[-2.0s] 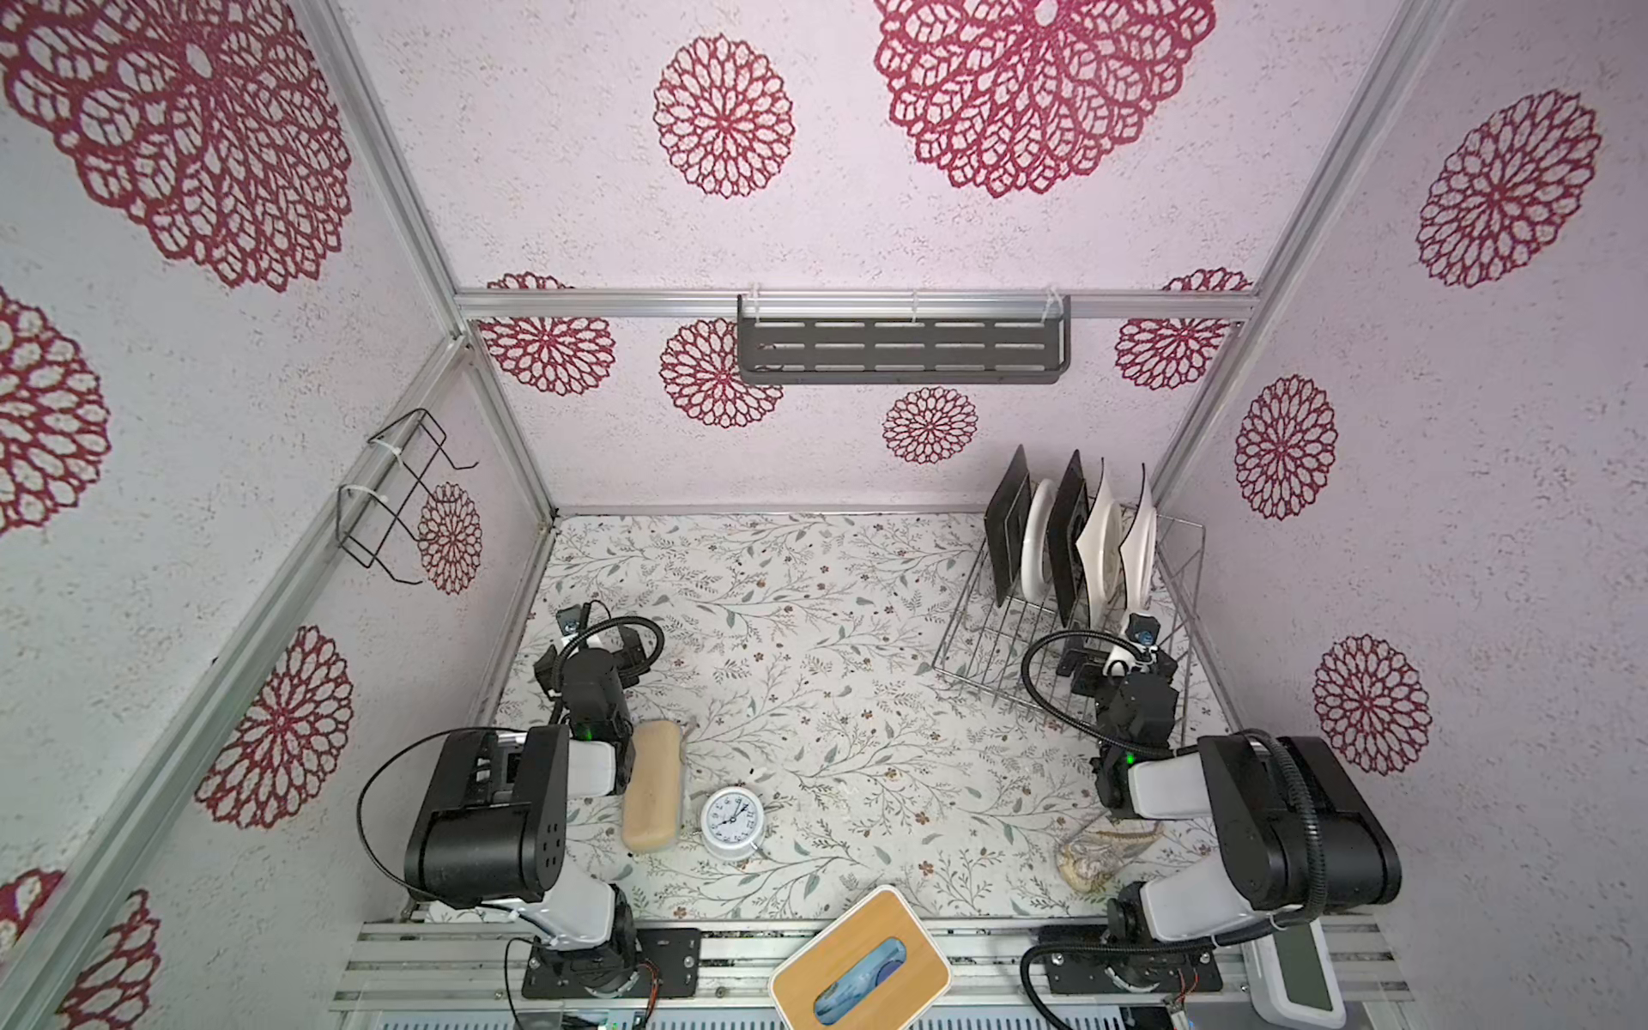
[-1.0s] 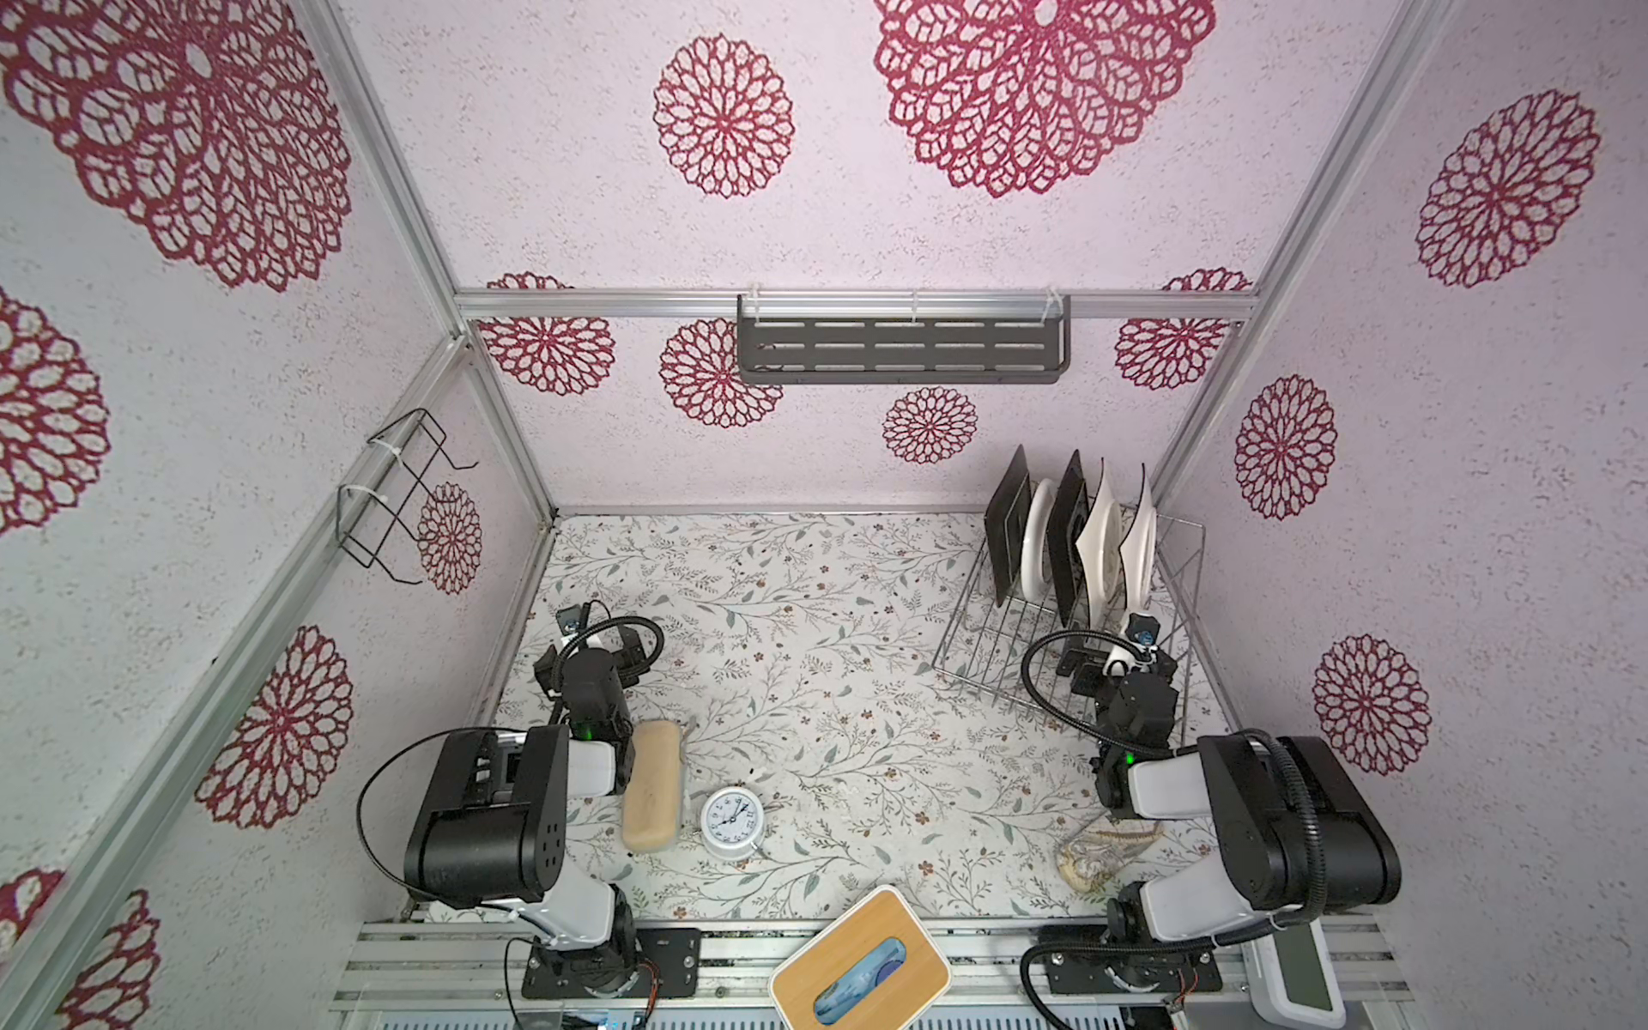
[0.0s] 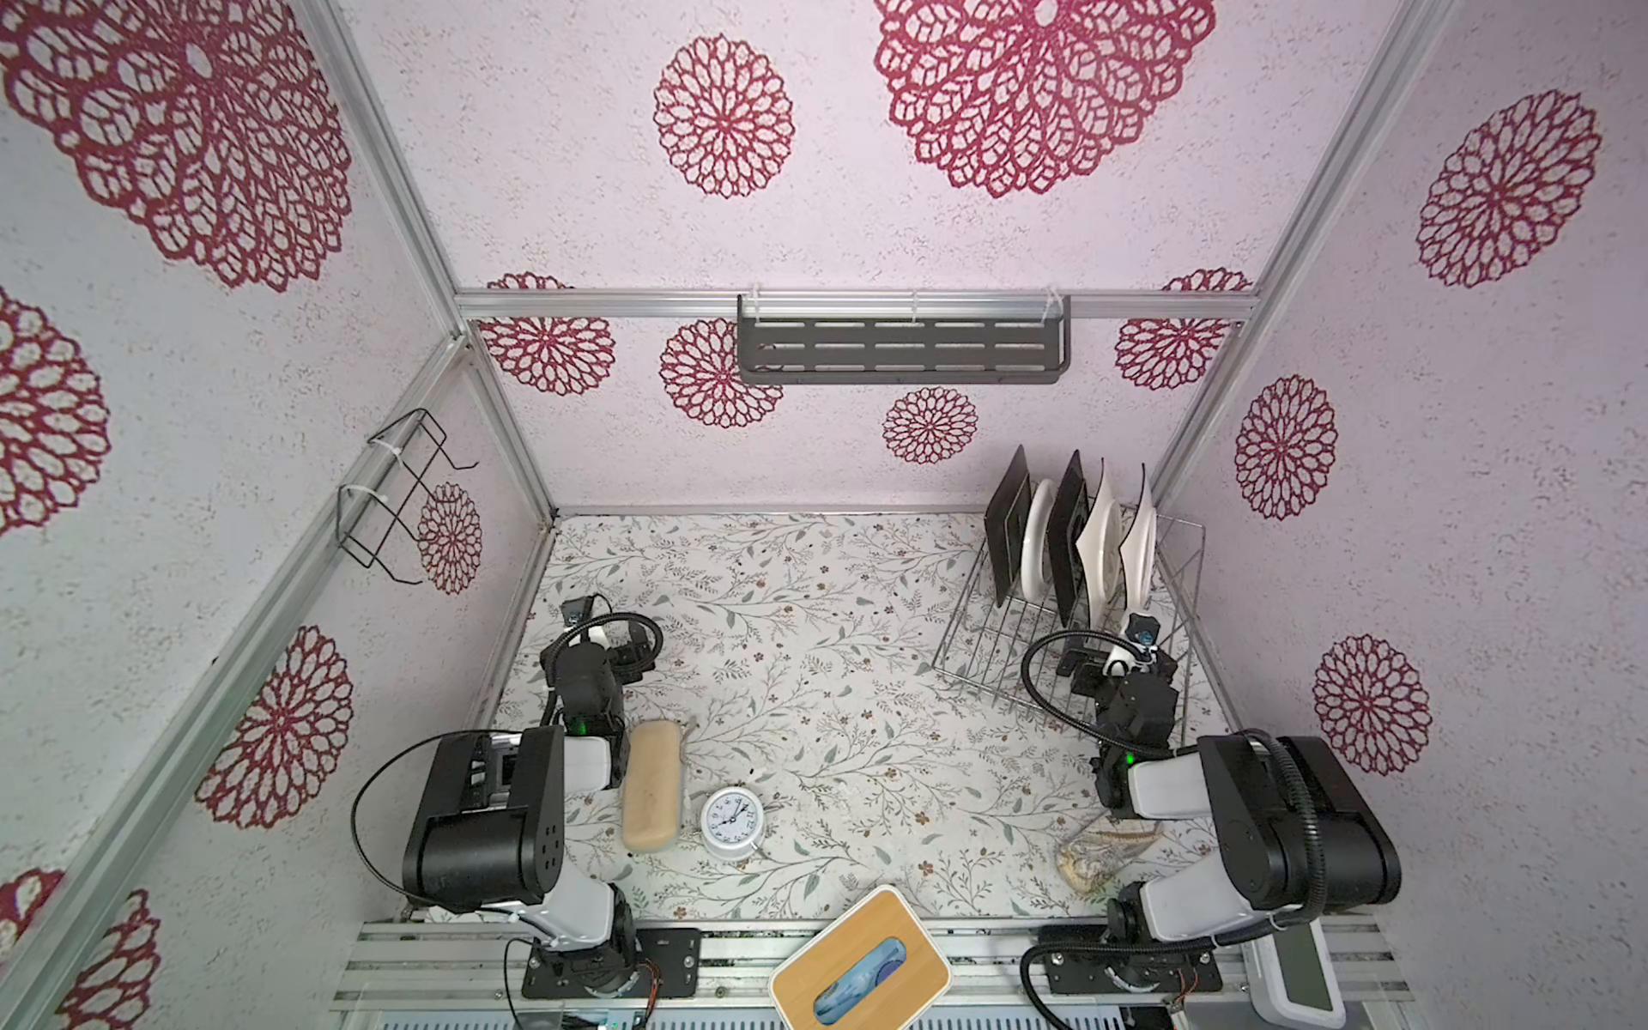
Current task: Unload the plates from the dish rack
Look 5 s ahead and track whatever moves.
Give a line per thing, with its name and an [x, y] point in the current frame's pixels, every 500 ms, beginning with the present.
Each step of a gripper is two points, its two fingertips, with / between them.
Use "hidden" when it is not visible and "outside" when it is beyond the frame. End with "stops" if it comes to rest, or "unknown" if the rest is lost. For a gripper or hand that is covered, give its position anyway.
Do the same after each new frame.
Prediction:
robot's left gripper: [564, 638]/[628, 622] [556, 631]/[623, 612] [570, 617]/[638, 590] [633, 638]/[696, 613] [670, 635]/[729, 611] [678, 633]/[736, 608] stops
robot's right gripper: [1072, 629]/[1139, 641] [1074, 633]/[1143, 644] [1080, 611]/[1154, 621] [1072, 579]/[1144, 600] [1069, 576]/[1143, 597] [1076, 586]/[1123, 598] [1075, 591]/[1117, 598] [1070, 588]/[1109, 591] [1080, 578]/[1116, 581] stops

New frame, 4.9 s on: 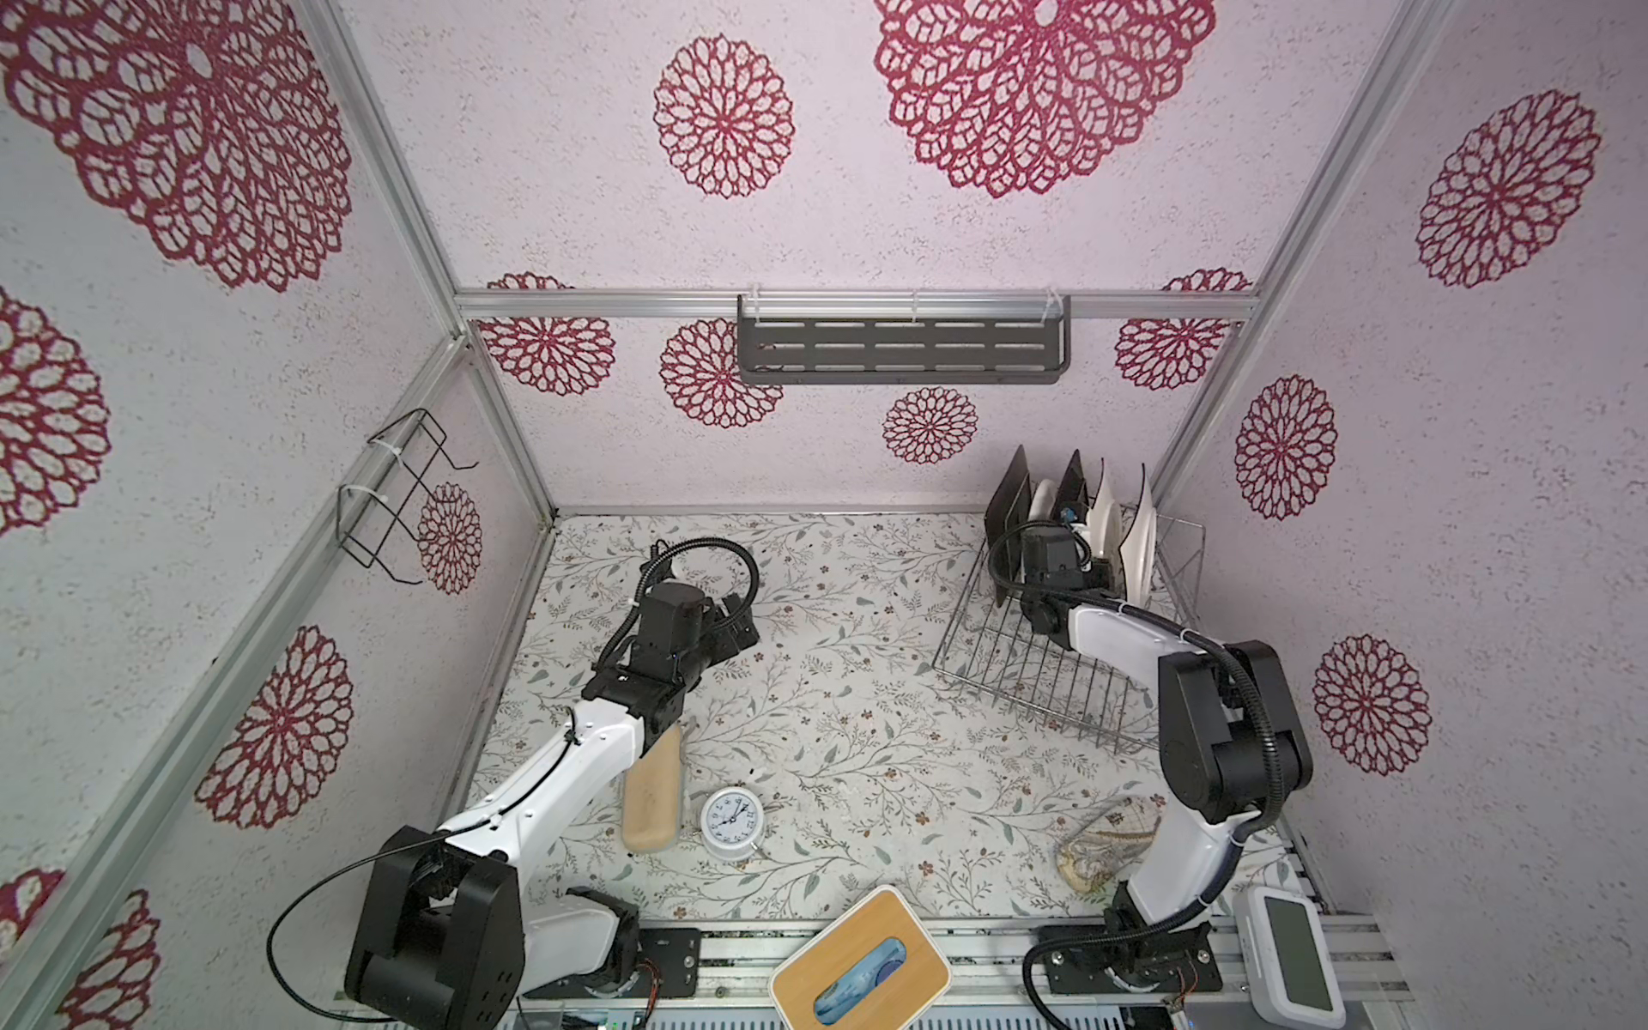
white square plate: [1102, 543] [1102, 543] [1102, 543] [1105, 541] [1102, 536] [1100, 530] [1103, 522] [1103, 516] [1096, 505] [1092, 486] [1090, 468]
robot's right gripper: [1086, 569]/[1110, 571] [1090, 569]/[1109, 570] [1098, 568]/[1107, 569] [1098, 569]/[1107, 570] [1099, 567]/[1107, 568] [1098, 560]/[1107, 560] [1105, 552]/[1114, 552] [1103, 546]/[1113, 546] [1091, 534]/[1100, 534] [1090, 521]/[1100, 521] [1084, 508]/[1094, 508]

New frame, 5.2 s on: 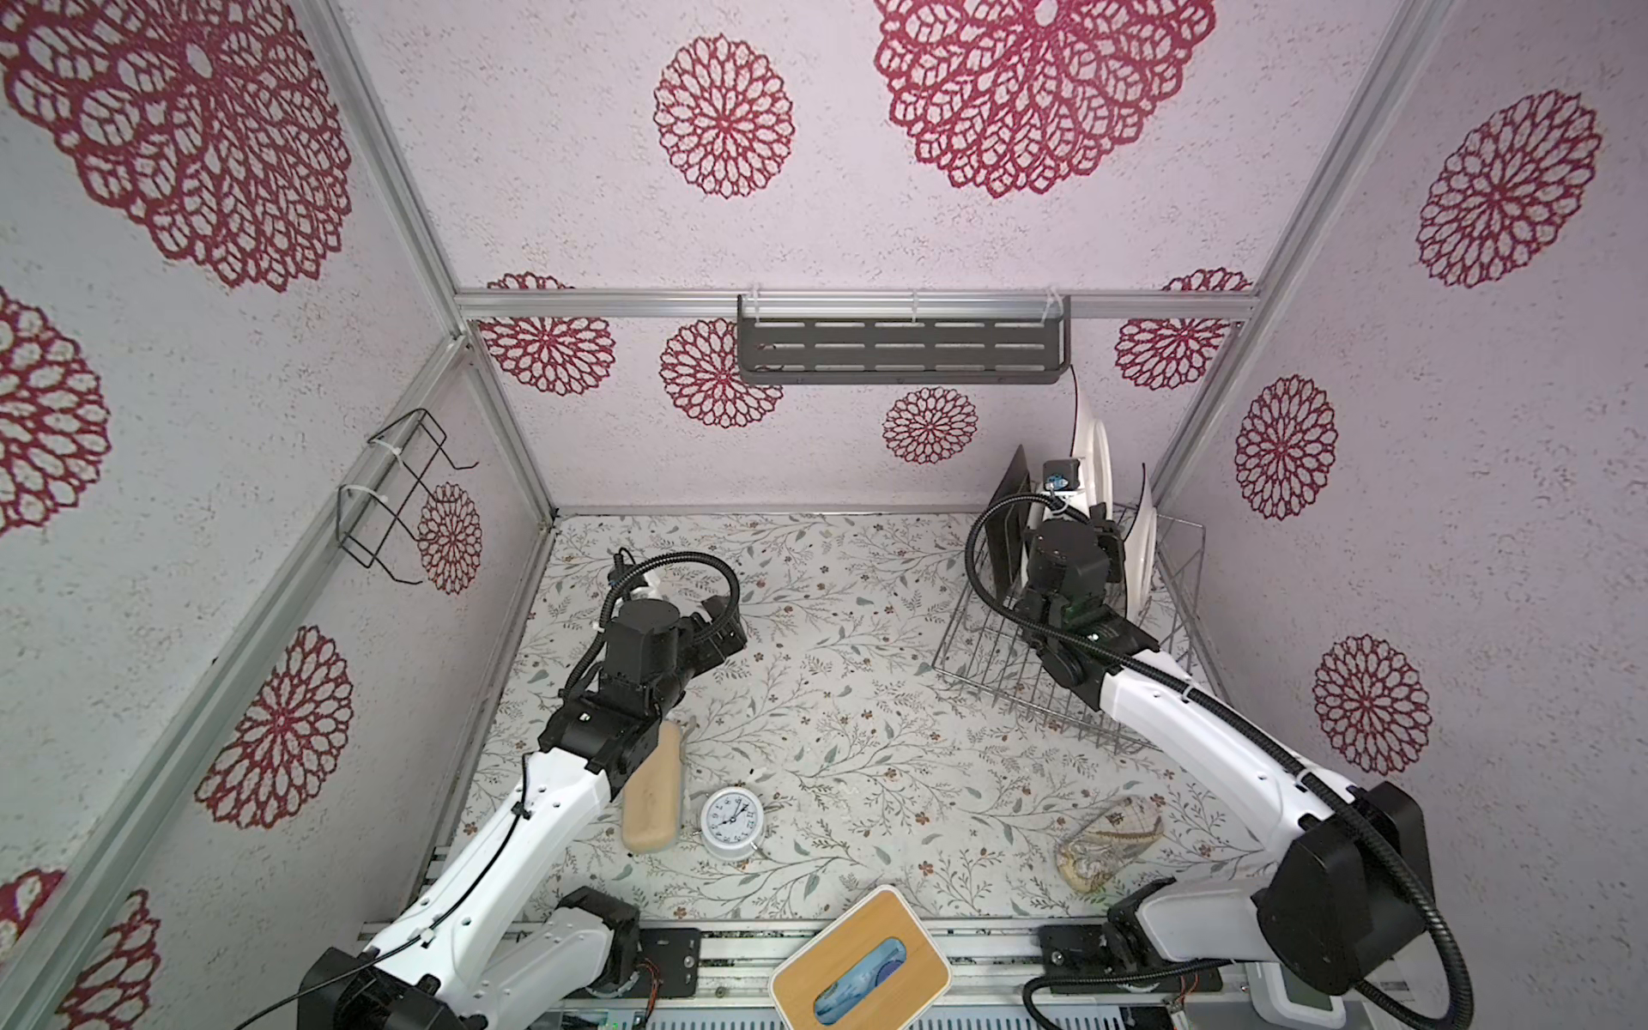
white square plate: [1089, 461] [1098, 440] [1055, 474] [997, 515] [937, 557] [884, 577] [861, 570] [854, 572] [853, 572] [851, 572] [840, 579]
robot's left gripper: [678, 632]/[734, 602] [701, 631]/[751, 600] [715, 624]/[760, 591] [727, 616]/[767, 582] [743, 610]/[780, 575] [764, 610]/[797, 575] [787, 612]/[808, 584] [793, 602]/[804, 586] stops
robot's right gripper: [1088, 506]/[1099, 506] [1104, 502]/[1116, 503] [1081, 529]/[1093, 531] [1017, 563]/[1025, 566] [957, 580]/[961, 584] [915, 600]/[918, 605] [886, 599]/[887, 604] [883, 597]/[884, 602] stops

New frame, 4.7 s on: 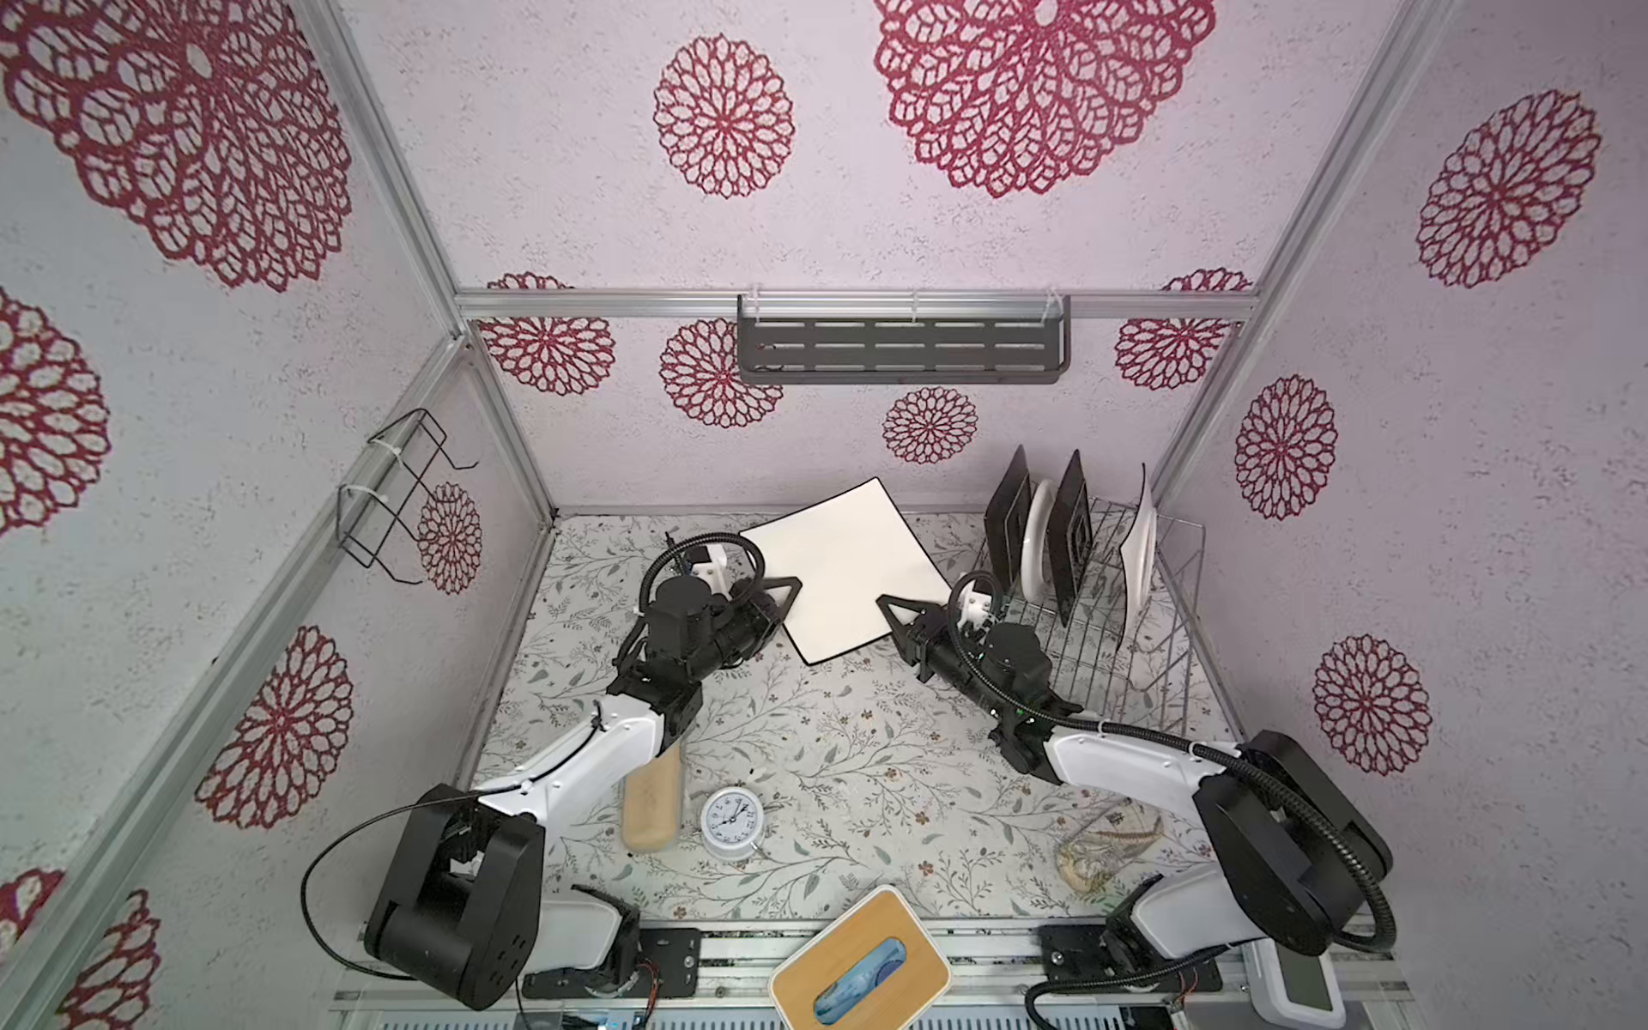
white square plate: [847, 572] [834, 585] [792, 579] [731, 591] [662, 613] [630, 625] [617, 631] stops
robot's left gripper: [795, 590]/[799, 584] [785, 595]/[788, 589] [743, 595]/[746, 589] [702, 601]/[705, 594] [629, 642]/[630, 634] [590, 658]/[590, 650] [585, 668]/[583, 660] [579, 674]/[578, 666] [581, 670]/[580, 662] [581, 657]/[580, 650] [583, 661]/[579, 634]
robot's right gripper: [878, 601]/[878, 606] [873, 592]/[873, 617] [883, 587]/[882, 617] [903, 573]/[899, 602] [904, 584]/[911, 611] [896, 584]/[907, 610] [891, 580]/[904, 606] [880, 593]/[895, 620] stops

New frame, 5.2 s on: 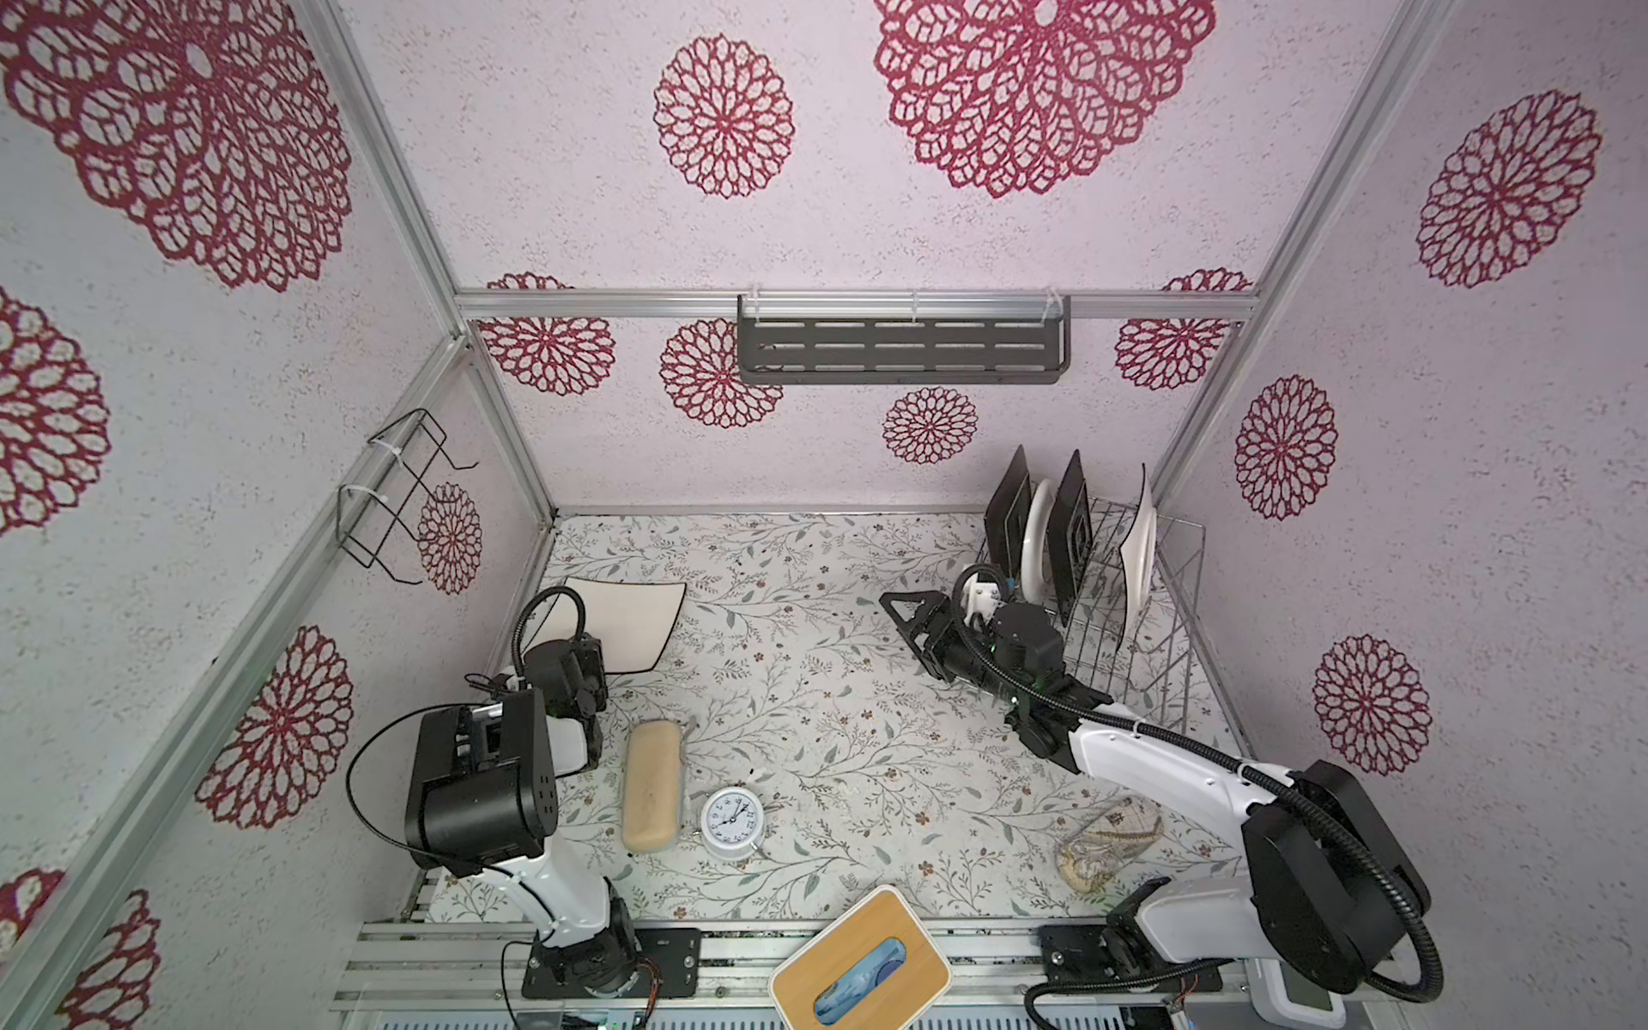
robot's left gripper: [586, 665]/[581, 635] [594, 679]/[588, 638] [597, 683]/[592, 628] [598, 701]/[596, 643] [587, 699]/[595, 640] [633, 669]/[658, 615] [672, 641]/[704, 594] [687, 630]/[718, 584] [695, 620]/[725, 574] stops
robot's right gripper: [883, 599]/[899, 626] [884, 597]/[900, 625] [887, 597]/[905, 626] [903, 603]/[921, 631] [928, 613]/[958, 637] [972, 604]/[1024, 625] [1048, 610]/[1110, 630] [1098, 618]/[1153, 630] [1105, 594]/[1153, 602] [1110, 590]/[1149, 594] [1114, 583]/[1147, 585]

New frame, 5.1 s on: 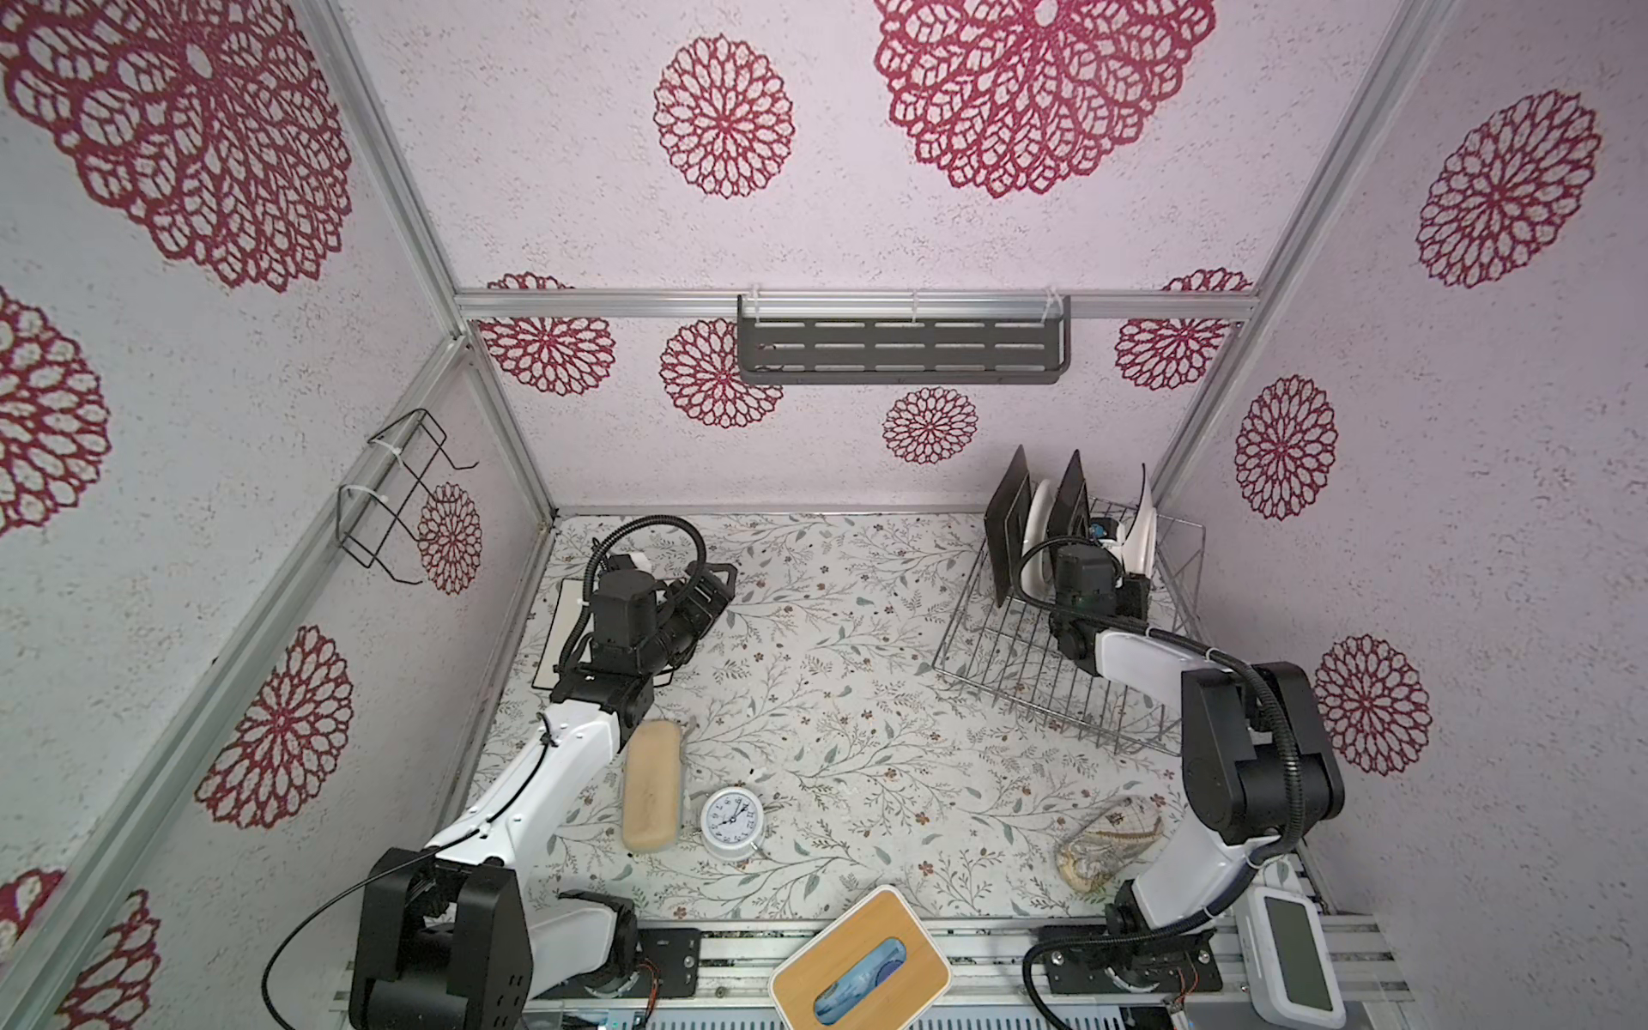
robot's right gripper: [1117, 582]/[1148, 584] [1128, 575]/[1152, 577] [1133, 571]/[1150, 572] [1134, 569]/[1144, 570] [1134, 570]/[1143, 571] [1134, 571]/[1143, 571] [1134, 567]/[1143, 568] [1138, 559]/[1147, 560] [1144, 551]/[1154, 552] [1162, 539]/[1172, 540] [1134, 536]/[1145, 536]

